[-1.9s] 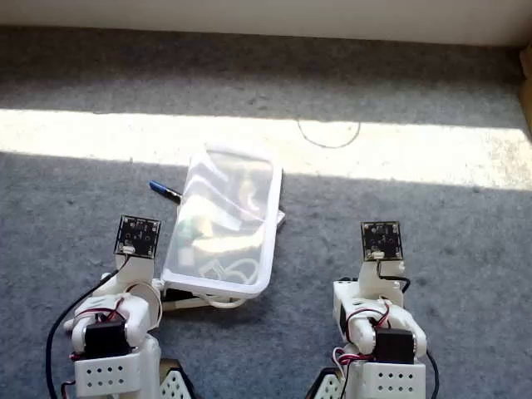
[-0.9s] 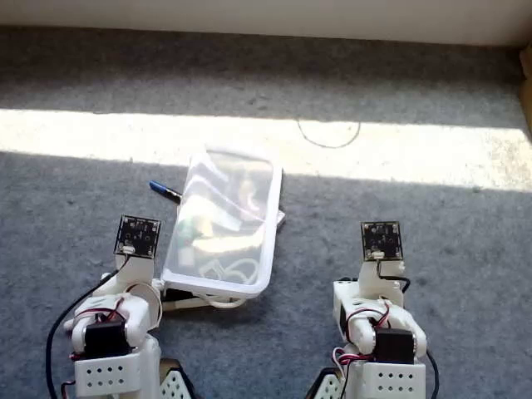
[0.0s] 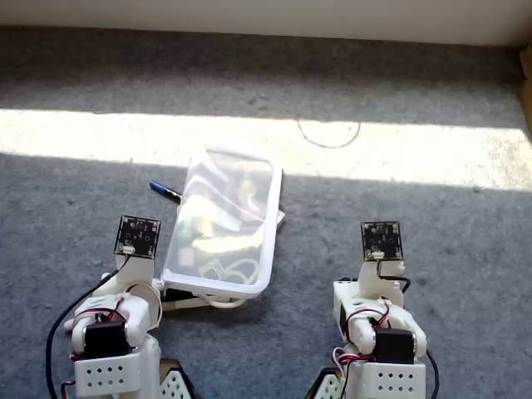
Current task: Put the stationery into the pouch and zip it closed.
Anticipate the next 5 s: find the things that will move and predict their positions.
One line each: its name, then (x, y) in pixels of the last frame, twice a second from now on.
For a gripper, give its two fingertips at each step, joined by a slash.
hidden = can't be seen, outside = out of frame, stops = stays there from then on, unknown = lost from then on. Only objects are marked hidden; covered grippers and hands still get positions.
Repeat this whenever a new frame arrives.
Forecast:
translucent white zipper pouch: (225, 221) (225, 221) (225, 221) (225, 221) (225, 221) (225, 221) (243, 224) (249, 225) stops
beige ballpoint pen: (176, 305) (176, 305) (176, 305) (176, 305) (176, 305) (176, 305) (182, 321) stops
left gripper: (140, 278)/(148, 280) (140, 278)/(148, 280) (140, 278)/(148, 280) (120, 268)/(132, 269) (115, 264)/(141, 263) (110, 260)/(160, 271) (143, 267)/(199, 288) (133, 223)/(199, 234) (109, 239)/(167, 238) (89, 252)/(140, 242) (84, 254)/(134, 240)
right gripper: (353, 279)/(362, 279) (353, 279)/(362, 279) (353, 279)/(362, 279) (355, 275)/(363, 276) (356, 271)/(364, 272) (356, 269)/(364, 271) (356, 269)/(364, 271) (357, 269)/(365, 271) (334, 264)/(342, 264) (311, 264)/(320, 260) (291, 280)/(302, 273)

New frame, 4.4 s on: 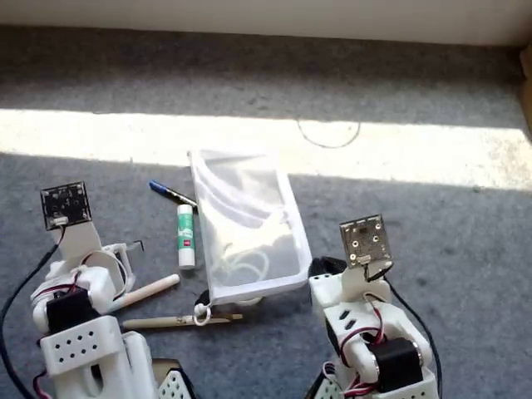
translucent white zipper pouch: (249, 225) (249, 225) (249, 225) (249, 225) (248, 222) (244, 203) (237, 180) (235, 179) (233, 178) (231, 177) (229, 176)
green and white glue stick: (186, 237) (186, 237) (186, 237) (186, 237) (186, 237) (186, 237) (185, 237) (183, 237) (180, 238) (177, 238) (173, 238)
left gripper: (90, 252)/(141, 242) (85, 254)/(135, 240) (80, 256)/(129, 239) (76, 258)/(123, 238) (76, 258)/(123, 238) (76, 258)/(123, 238) (75, 258)/(122, 238) (73, 259)/(120, 239) stops
right gripper: (315, 260)/(323, 258) (295, 277)/(306, 270) (275, 293)/(288, 283) (255, 310)/(271, 295) (250, 308)/(273, 291) (247, 294)/(273, 279) (247, 281)/(274, 266) (245, 286)/(271, 270) (242, 291)/(268, 274) (238, 293)/(264, 276) (232, 293)/(259, 274)

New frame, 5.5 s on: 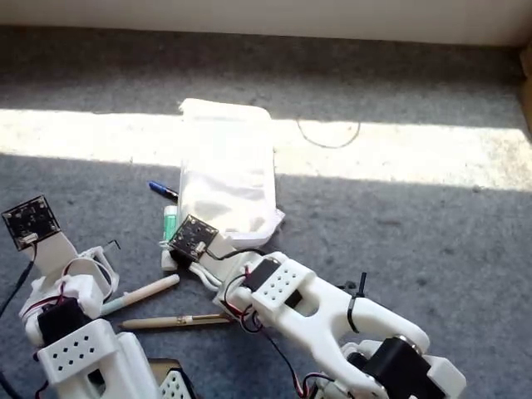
translucent white zipper pouch: (227, 175) (230, 175) (246, 179) (249, 180) (249, 180) (249, 180) (242, 177) (233, 172) stops
right gripper: (227, 293)/(254, 272) (241, 278)/(265, 259) (277, 275)/(301, 256) (283, 277)/(309, 253) (251, 274)/(280, 250) (222, 272)/(254, 249) (225, 271)/(256, 249) (239, 267)/(267, 246) (236, 275)/(263, 254) (236, 279)/(257, 262) (235, 277)/(246, 268)

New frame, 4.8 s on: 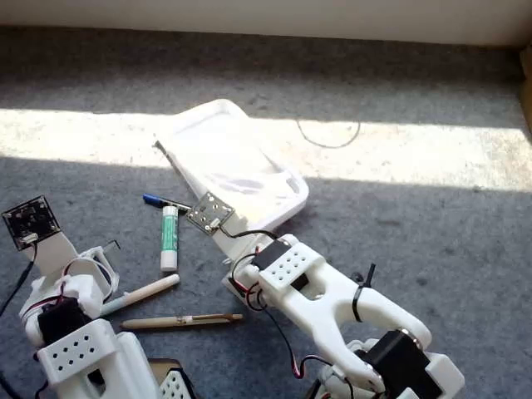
translucent white zipper pouch: (233, 172) (234, 180) (227, 166) (222, 164) (219, 166) (222, 172) (221, 173) (229, 182) (229, 185) (229, 187) (229, 191)
left gripper: (71, 260)/(116, 241) (71, 260)/(116, 241) (91, 245)/(156, 231) (105, 222)/(176, 210) (116, 203)/(189, 192) (119, 204)/(192, 193) (130, 209)/(198, 204) (120, 204)/(178, 202) (124, 213)/(189, 217) (129, 221)/(200, 232) (134, 227)/(210, 244)
right gripper: (234, 277)/(248, 265) (236, 278)/(243, 272) (217, 240)/(225, 233) (203, 211)/(210, 204) (195, 193)/(203, 187) (207, 208)/(214, 202) (197, 209)/(205, 202) (205, 246)/(212, 239) (201, 234)/(209, 227) (197, 223)/(205, 216) (197, 217)/(206, 210)

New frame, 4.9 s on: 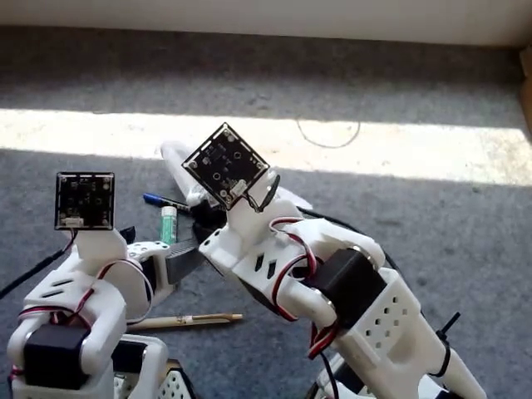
translucent white zipper pouch: (229, 190) (232, 195) (236, 199) (241, 199) (245, 199) (248, 201) (248, 203) (248, 199) (253, 183) (242, 169) (232, 160)
left gripper: (133, 228)/(209, 244) (140, 226)/(214, 242) (146, 224)/(219, 240) (155, 218)/(226, 242) (163, 212)/(233, 243) (173, 208)/(240, 249) (183, 209)/(241, 255) (188, 208)/(234, 241) (199, 205)/(214, 215) (194, 189)/(204, 195) (184, 189)/(193, 195)
right gripper: (194, 214)/(203, 207) (209, 228)/(217, 221) (224, 243)/(232, 235) (229, 246)/(237, 238) (234, 249)/(242, 242) (239, 254)/(247, 247) (238, 261)/(246, 254) (241, 248)/(249, 240) (239, 242)/(247, 234) (270, 198)/(289, 190) (305, 170)/(318, 164)

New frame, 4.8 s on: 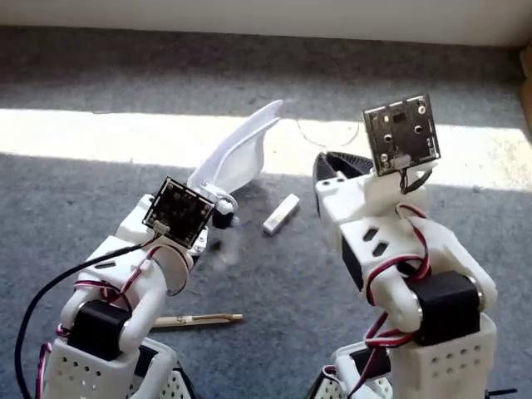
translucent white zipper pouch: (233, 161) (230, 158) (230, 158) (230, 158) (231, 159) (239, 175) (248, 198) (244, 204) (241, 208) stops
left gripper: (185, 190)/(194, 195) (182, 188)/(191, 194) (182, 188)/(191, 194) (182, 188)/(191, 194) (183, 189)/(192, 195) (175, 197)/(203, 211) (148, 209)/(212, 235) (120, 218)/(199, 238) (110, 210)/(186, 220) (117, 205)/(181, 209) (124, 214)/(185, 220)
right gripper: (319, 155)/(327, 153) (283, 192)/(304, 180) (222, 224)/(256, 197) (214, 216)/(243, 198) (210, 215)/(232, 204) (214, 224)/(230, 214) (219, 229)/(234, 217) (220, 234)/(234, 224) (217, 239)/(230, 230) (214, 244)/(227, 234) (214, 244)/(227, 234)

